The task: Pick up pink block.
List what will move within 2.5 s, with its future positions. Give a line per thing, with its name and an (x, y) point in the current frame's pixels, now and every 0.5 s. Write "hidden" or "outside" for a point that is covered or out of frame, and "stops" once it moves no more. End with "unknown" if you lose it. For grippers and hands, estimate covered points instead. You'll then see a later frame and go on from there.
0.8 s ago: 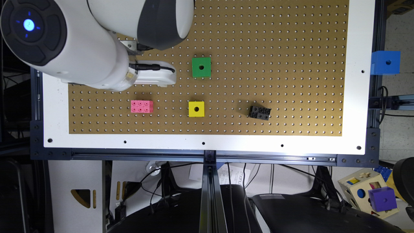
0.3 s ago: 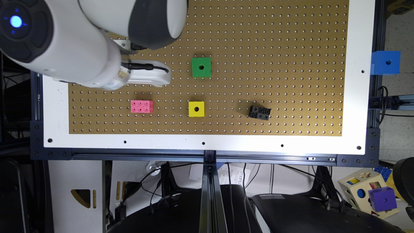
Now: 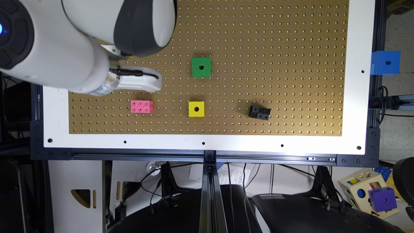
gripper: (132, 86) (135, 91) (140, 94) (137, 105) (142, 107) (142, 106)

